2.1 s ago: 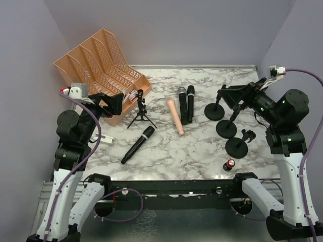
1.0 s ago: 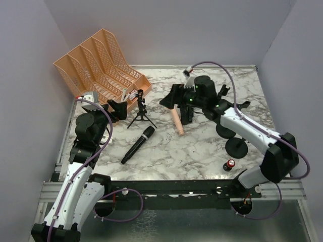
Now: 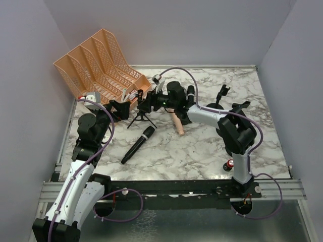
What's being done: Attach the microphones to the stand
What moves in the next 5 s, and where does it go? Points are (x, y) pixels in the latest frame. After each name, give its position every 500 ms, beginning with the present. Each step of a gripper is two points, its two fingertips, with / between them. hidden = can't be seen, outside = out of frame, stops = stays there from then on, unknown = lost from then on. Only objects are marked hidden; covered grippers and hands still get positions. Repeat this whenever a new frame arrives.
black tripod microphone stand: (141, 110) (141, 107) (146, 103) (157, 109) (163, 121) (165, 126) (164, 125) (163, 124) (163, 123) (166, 124) (166, 124)
robot's left gripper: (113, 103)/(129, 101) (113, 103)/(129, 102) (116, 104)/(131, 103) (137, 108)/(149, 111) (161, 116)/(167, 121) (166, 122)/(169, 125) (167, 123)/(167, 123) (166, 121)/(166, 121) (166, 120)/(167, 121) (170, 121)/(170, 121) (170, 120)/(171, 121)
robot's right gripper: (137, 108)/(142, 104) (136, 104)/(138, 102) (138, 95)/(140, 92) (153, 99)/(155, 98) (161, 112)/(163, 111) (162, 113)/(163, 112) (161, 113)/(169, 112) (165, 113)/(169, 114) (165, 114)/(166, 114) (167, 115)/(169, 112) (166, 112)/(171, 112)

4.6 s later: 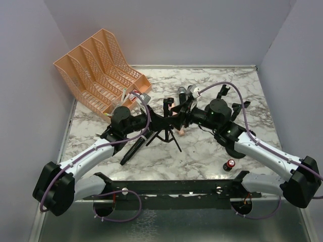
black tripod microphone stand: (167, 124) (166, 123) (166, 124) (167, 125) (166, 124) (165, 121) (165, 118) (166, 116) (168, 113) (170, 112) (173, 109)
robot's left gripper: (170, 121)/(171, 121) (170, 120)/(171, 121) (170, 120)/(171, 121) (171, 122)/(171, 123) (170, 121)/(171, 122) (169, 122)/(170, 123) (169, 120)/(170, 120) (170, 118)/(170, 119) (171, 119)/(172, 119) (173, 121)/(174, 122) (169, 124)/(176, 130)
robot's right gripper: (165, 118)/(170, 109) (167, 112)/(170, 113) (168, 115)/(170, 114) (167, 118)/(175, 110) (163, 113)/(171, 111) (160, 106)/(163, 105) (158, 92)/(162, 91) (159, 79)/(164, 77) (165, 74)/(171, 74) (169, 78)/(174, 76) (172, 84)/(177, 82)

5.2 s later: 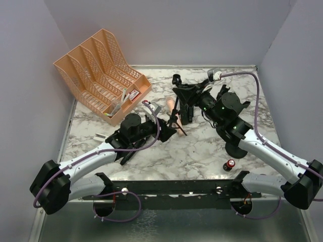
black tripod microphone stand: (175, 108) (174, 116) (173, 124) (172, 129) (170, 128) (170, 128) (169, 126) (167, 123) (166, 122) (166, 124) (166, 125)
robot's left gripper: (167, 123)/(176, 130) (168, 115)/(178, 123) (176, 113)/(179, 116) (179, 116)/(179, 116) (179, 115)/(179, 116) (180, 117)/(180, 117) (179, 116)/(179, 117) (175, 113)/(175, 113) (173, 110)/(173, 111) (173, 112)/(173, 112) (173, 113)/(174, 113)
robot's right gripper: (174, 87)/(179, 85) (170, 97)/(174, 95) (168, 103)/(172, 102) (172, 109)/(180, 103) (174, 133)/(178, 122) (173, 134)/(177, 126) (173, 130)/(174, 128) (172, 126)/(173, 126) (171, 121)/(174, 124) (172, 132)/(177, 123) (169, 131)/(170, 129)

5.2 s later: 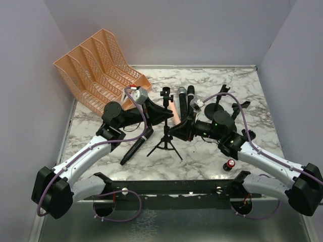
robot's right gripper: (169, 131)/(170, 129) (169, 124)/(170, 125) (169, 127)/(173, 123) (168, 133)/(171, 125) (168, 132)/(169, 129) (170, 126)/(171, 125) (170, 121)/(172, 124) (173, 126)/(177, 120) (169, 130)/(172, 125) (168, 130)/(170, 126) (169, 126)/(170, 126)

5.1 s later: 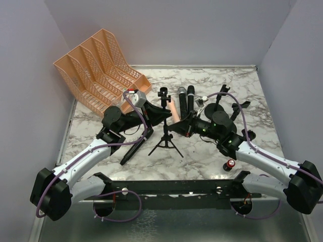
black microphone with white band: (137, 146) (137, 146) (137, 146) (137, 146) (137, 146) (137, 146) (137, 146) (138, 145) (140, 143) (140, 128) (139, 92)
robot's left gripper: (171, 112)/(172, 112) (171, 112)/(171, 113) (175, 116)/(175, 117) (165, 117)/(172, 125) (151, 119)/(161, 127) (138, 123)/(151, 124) (131, 136)/(146, 134) (132, 143)/(146, 144) (142, 140)/(147, 140) (141, 125)/(147, 125) (131, 85)/(138, 85)
robot's right gripper: (170, 125)/(170, 125) (174, 119)/(177, 123) (186, 116)/(191, 119) (188, 116)/(192, 119) (189, 115)/(195, 118) (188, 114)/(195, 116) (187, 121)/(194, 123) (190, 122)/(197, 124) (189, 124)/(196, 126) (191, 122)/(198, 124) (192, 119)/(199, 121)

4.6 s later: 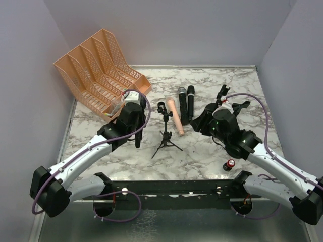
black microphone with white band: (140, 122) (139, 84) (147, 61) (157, 67) (158, 73) (158, 78) (158, 82) stops
robot's left gripper: (138, 117)/(144, 117) (132, 78)/(139, 77) (147, 58)/(154, 59) (158, 63)/(164, 66) (159, 70)/(164, 72) (159, 75)/(164, 78) (160, 80)/(165, 83) (160, 82)/(165, 85) stops
robot's right gripper: (191, 122)/(198, 124) (192, 118)/(199, 120) (185, 122)/(192, 121) (184, 122)/(191, 121) (183, 122)/(190, 120) (183, 121)/(190, 120) (183, 121)/(190, 120) (182, 121)/(189, 120) (182, 121)/(189, 120) (181, 122)/(188, 121) (176, 130)/(183, 124)

